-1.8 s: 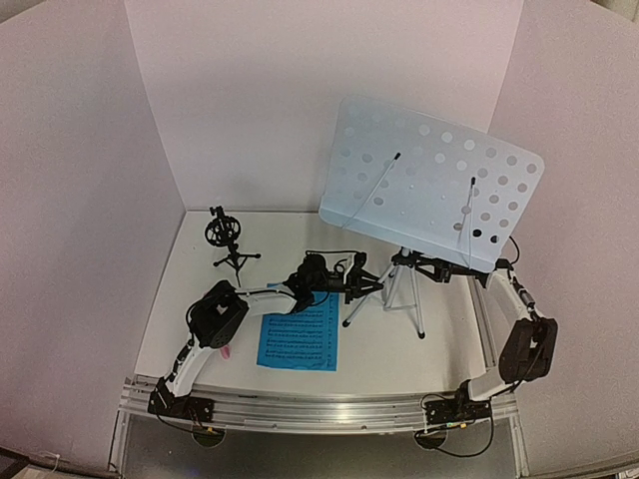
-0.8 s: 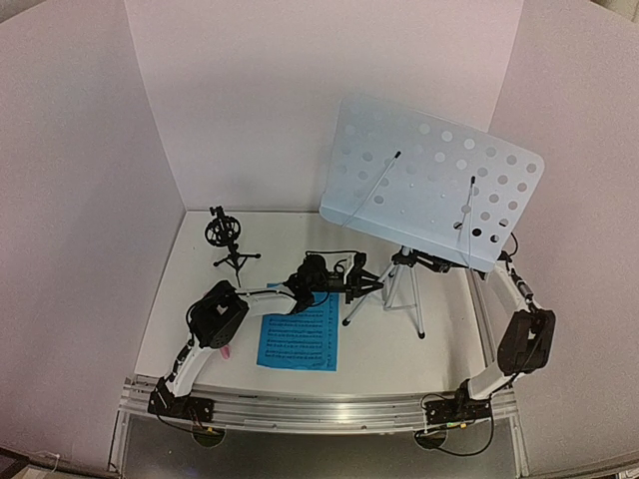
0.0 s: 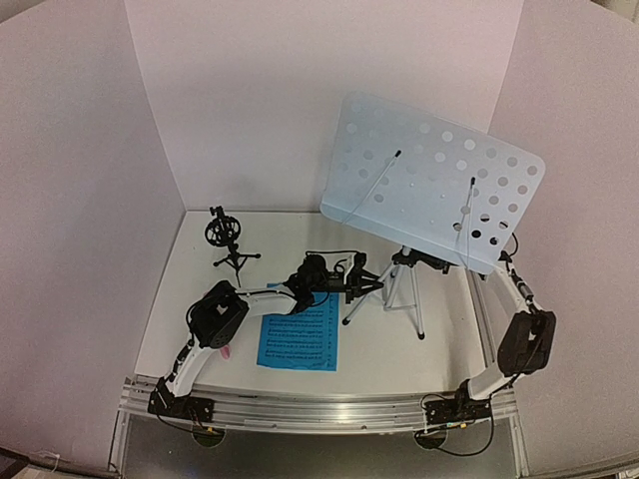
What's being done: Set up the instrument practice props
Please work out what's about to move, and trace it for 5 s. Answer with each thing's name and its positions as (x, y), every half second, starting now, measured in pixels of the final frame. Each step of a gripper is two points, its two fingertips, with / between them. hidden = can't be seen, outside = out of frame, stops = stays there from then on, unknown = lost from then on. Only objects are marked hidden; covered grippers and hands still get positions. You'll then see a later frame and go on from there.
left gripper: (380, 279)/(384, 285) (380, 279)/(384, 286) (380, 279)/(384, 285) (380, 278)/(385, 284) (374, 285)/(380, 299) (364, 284)/(368, 305) (337, 274)/(341, 299) (306, 284)/(308, 314) (282, 312)/(280, 343) (267, 321)/(270, 347) (264, 313)/(271, 321)
right gripper: (410, 252)/(410, 257) (410, 255)/(410, 260) (426, 258)/(425, 261) (426, 258)/(431, 271) (427, 270)/(435, 283) (431, 286)/(442, 301) (430, 302)/(443, 317) (431, 312)/(444, 327) (432, 326)/(443, 342) (406, 338)/(418, 351) (346, 350)/(355, 356)

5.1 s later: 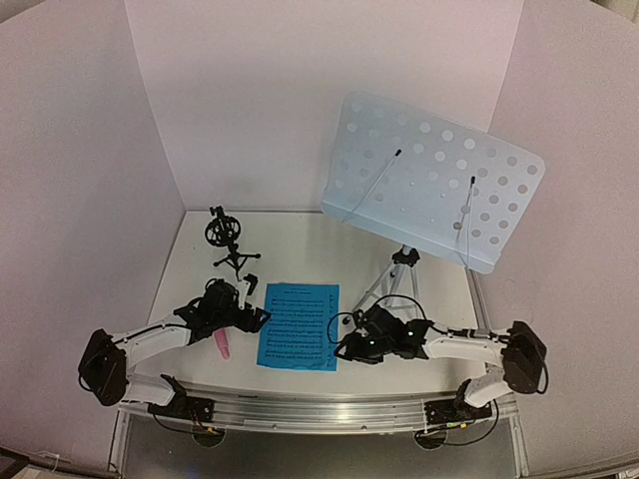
blue music sheet with title: (300, 326) (300, 326) (299, 326) (293, 325) (290, 325) (281, 306) (275, 293) (270, 274) (262, 277) (256, 280) (258, 272)
left gripper: (264, 311)/(272, 315) (263, 319)/(269, 325) (263, 321)/(269, 328) (267, 320)/(273, 324) (259, 328)/(261, 331) (258, 302)/(260, 305) (255, 296)/(257, 299) (241, 285)/(241, 288) (228, 290)/(228, 293) (220, 294)/(220, 297) (215, 280)/(220, 291)
right gripper: (333, 353)/(341, 357) (309, 329)/(312, 335) (312, 329)/(313, 335) (305, 327)/(308, 334) (303, 326)/(307, 333) (302, 326)/(308, 334) (293, 311)/(305, 322) (288, 299)/(300, 309) (282, 292)/(288, 299) (277, 287)/(279, 291) (278, 281)/(279, 284)

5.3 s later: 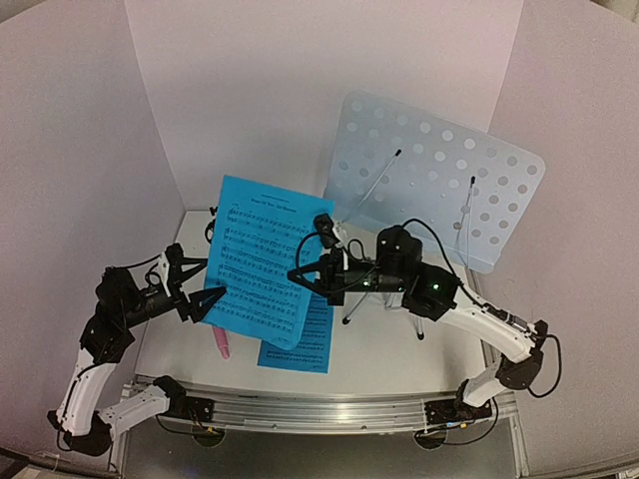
blue music sheet with title: (267, 260) (354, 170) (417, 135) (460, 122) (470, 125) (465, 128) (459, 121) (459, 110) (450, 122) (430, 141) (415, 151)
left gripper: (210, 261)/(227, 289) (242, 225)/(255, 258) (305, 203)/(315, 233) (350, 189)/(359, 215) (369, 185)/(377, 205) (373, 189)/(378, 199) (373, 196)/(375, 200) (371, 199)/(373, 203) stops
right gripper: (287, 273)/(288, 276) (369, 205)/(368, 208) (429, 177)/(427, 180) (468, 166)/(466, 169) (478, 169)/(476, 172) (474, 173)/(471, 176) (469, 166)/(466, 169) (470, 154)/(468, 157) (466, 164)/(464, 167) (451, 178)/(449, 181) (438, 184)/(436, 187)

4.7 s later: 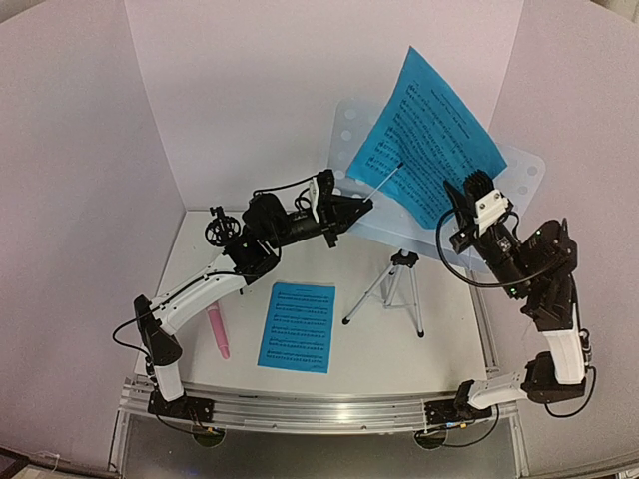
blue music sheet with title: (423, 146) (408, 156) (405, 163) (408, 171) (405, 172) (390, 169) (383, 175) (388, 179) (386, 185) (380, 192) (385, 184)
right gripper: (445, 181)/(443, 184) (431, 187)/(429, 190) (428, 188)/(425, 190) (430, 186)/(427, 188) (445, 182)/(442, 185) (430, 181)/(427, 184) (426, 175)/(423, 178) (429, 180)/(426, 183) (428, 179)/(425, 182) (424, 174)/(421, 177) (431, 179)/(428, 182)

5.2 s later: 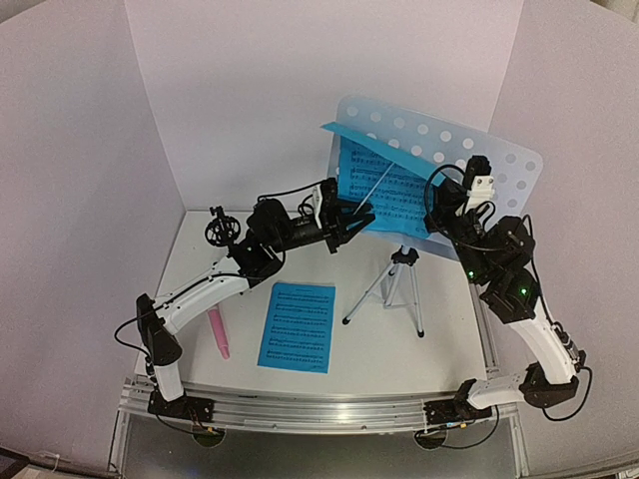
blue music sheet with title: (387, 180) (386, 170) (388, 165) (392, 159) (394, 155) stops
left gripper: (372, 206)/(375, 217) (365, 209)/(368, 221) (360, 210)/(364, 225) (355, 210)/(360, 228) (349, 209)/(354, 230) (331, 199)/(337, 221) (318, 194)/(326, 215) (313, 193)/(323, 214) (313, 194)/(323, 214) (313, 196)/(323, 217) (305, 207)/(314, 231)
right gripper: (435, 182)/(432, 185) (433, 174)/(430, 177) (438, 171)/(432, 173) (443, 167)/(433, 170) (447, 168)/(433, 170) (443, 196)/(427, 196) (439, 214)/(425, 214) (429, 221)/(423, 221) (426, 223)/(423, 224) (424, 224)/(421, 225) (432, 223)/(414, 222)

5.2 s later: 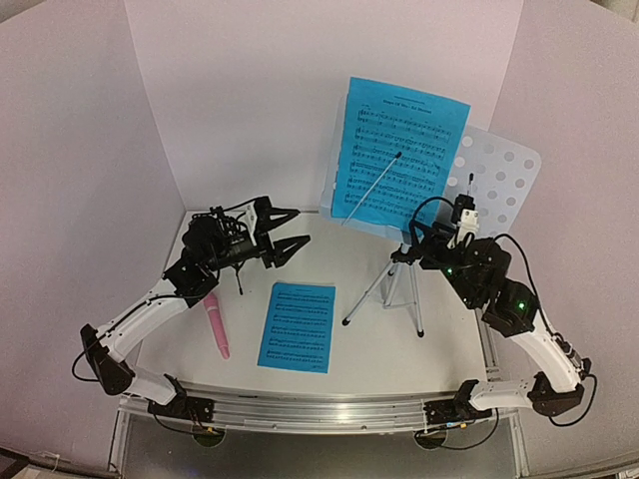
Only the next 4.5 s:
blue music sheet without title: (299, 327) (299, 327) (299, 327) (299, 327) (302, 324) (303, 323) (299, 324) (296, 324) (293, 321) (293, 315)
left gripper: (301, 212)/(310, 237) (285, 257)/(294, 292) (274, 333)/(268, 361) (269, 340)/(263, 366) (268, 341)/(259, 365) (264, 344)/(255, 367) (262, 347)/(252, 370) (262, 347)/(253, 370) (270, 342)/(266, 368) (270, 324)/(262, 357)
right gripper: (435, 223)/(411, 221) (440, 227)/(411, 227) (397, 239)/(379, 257) (355, 291)/(338, 309) (320, 334)/(318, 350) (310, 331)/(312, 348) (301, 326)/(302, 341) (308, 324)/(310, 337) (307, 325)/(309, 338) (310, 328)/(315, 341)

